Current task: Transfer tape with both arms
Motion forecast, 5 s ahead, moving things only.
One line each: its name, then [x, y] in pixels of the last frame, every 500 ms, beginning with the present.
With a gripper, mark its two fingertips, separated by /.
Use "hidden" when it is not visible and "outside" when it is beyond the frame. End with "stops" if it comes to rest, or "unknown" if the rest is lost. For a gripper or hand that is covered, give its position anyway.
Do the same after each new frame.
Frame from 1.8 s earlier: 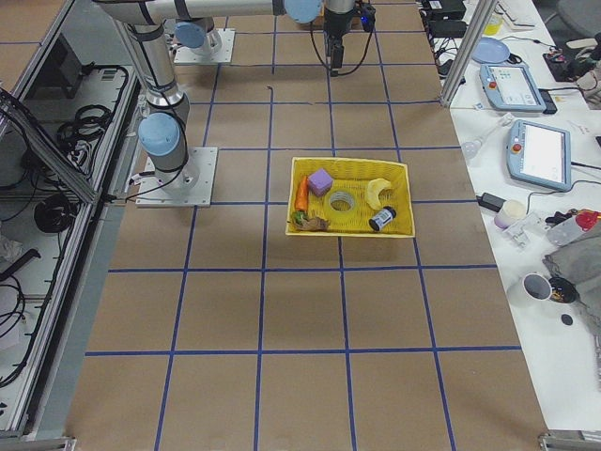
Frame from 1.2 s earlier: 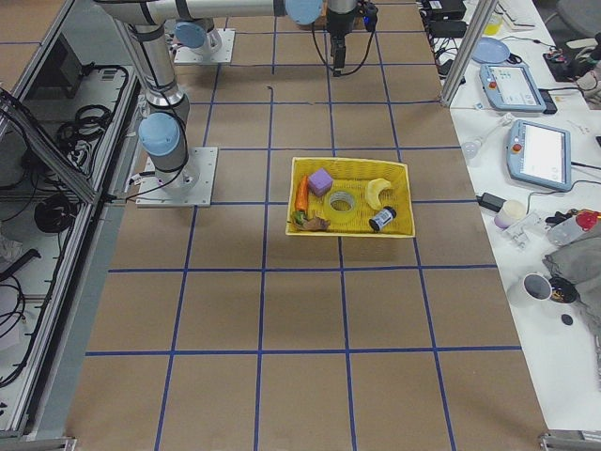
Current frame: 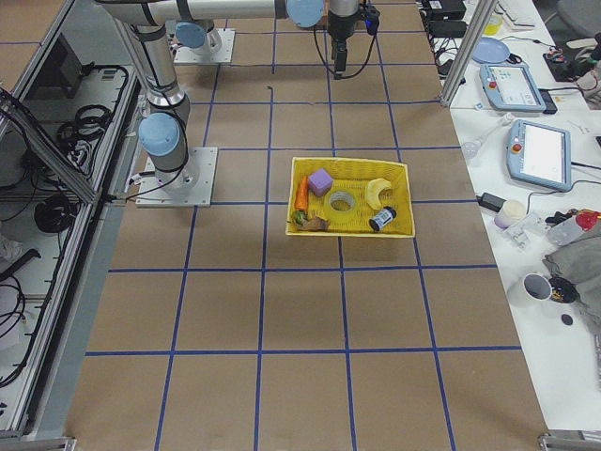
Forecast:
yellow tape roll: [341, 205] [341, 205] [341, 205] [341, 205] [341, 205] [341, 205] [341, 205] [341, 205] [345, 195] [353, 180] [360, 164]
left gripper: [338, 79]/[338, 75] [345, 85]/[345, 80] [352, 90]/[353, 85] [359, 108]/[360, 102] [365, 137]/[367, 130] [372, 166]/[373, 157] [365, 189]/[367, 180] [359, 212]/[361, 203] [361, 211]/[362, 203] [367, 193]/[369, 187] [373, 176]/[375, 171]

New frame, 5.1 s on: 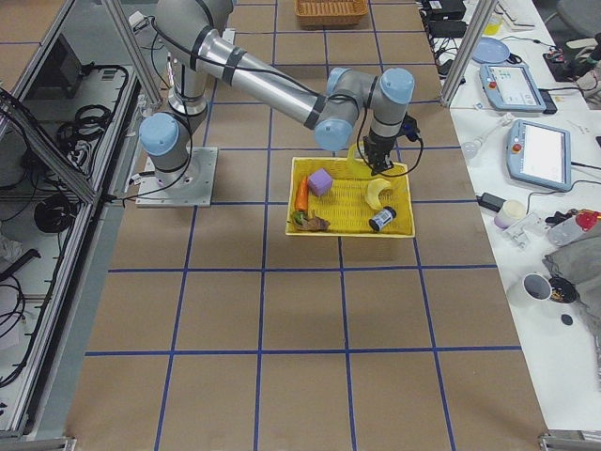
yellow tape roll: [362, 162] [352, 131] [342, 101] [350, 96] stops
left gripper: [374, 174]/[376, 169] [360, 142]/[361, 137] [345, 110]/[347, 106] [354, 104]/[355, 100] [357, 107]/[358, 103] [351, 102]/[353, 97] [343, 90]/[344, 85] [334, 79]/[335, 74] [332, 75]/[332, 71] stops

